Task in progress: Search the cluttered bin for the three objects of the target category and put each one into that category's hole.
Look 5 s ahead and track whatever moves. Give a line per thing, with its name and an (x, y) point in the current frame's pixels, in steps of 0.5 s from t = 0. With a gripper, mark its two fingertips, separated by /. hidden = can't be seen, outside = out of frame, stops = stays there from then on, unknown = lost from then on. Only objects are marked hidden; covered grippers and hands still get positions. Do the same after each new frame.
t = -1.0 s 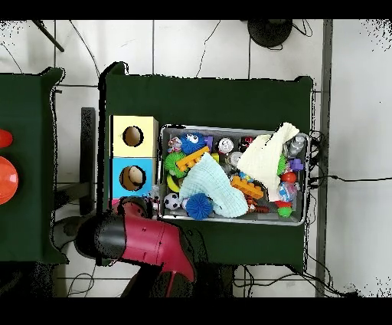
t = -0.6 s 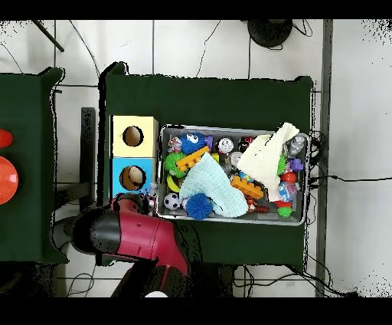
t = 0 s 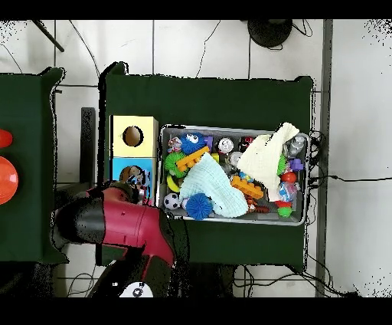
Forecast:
blue and white plastic-wrapped packet: (141, 180) (134, 175) (132, 174) (131, 175) (131, 177) (135, 177) (137, 177) (137, 177) hidden hidden (137, 177)
robot gripper: (137, 183)/(146, 185) (129, 177)/(138, 179) (127, 176)/(136, 178) (127, 177)/(135, 179) (125, 178)/(137, 180) (124, 177)/(139, 180) (125, 177)/(140, 180) (132, 175)/(148, 179) (148, 172)/(163, 176) (161, 172)/(175, 176) (181, 168)/(195, 172)

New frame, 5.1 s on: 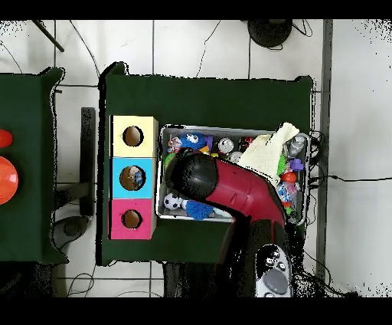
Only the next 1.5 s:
robot gripper: (185, 167)/(200, 171) (211, 164)/(225, 168) (219, 166)/(233, 170) (206, 169)/(221, 172)

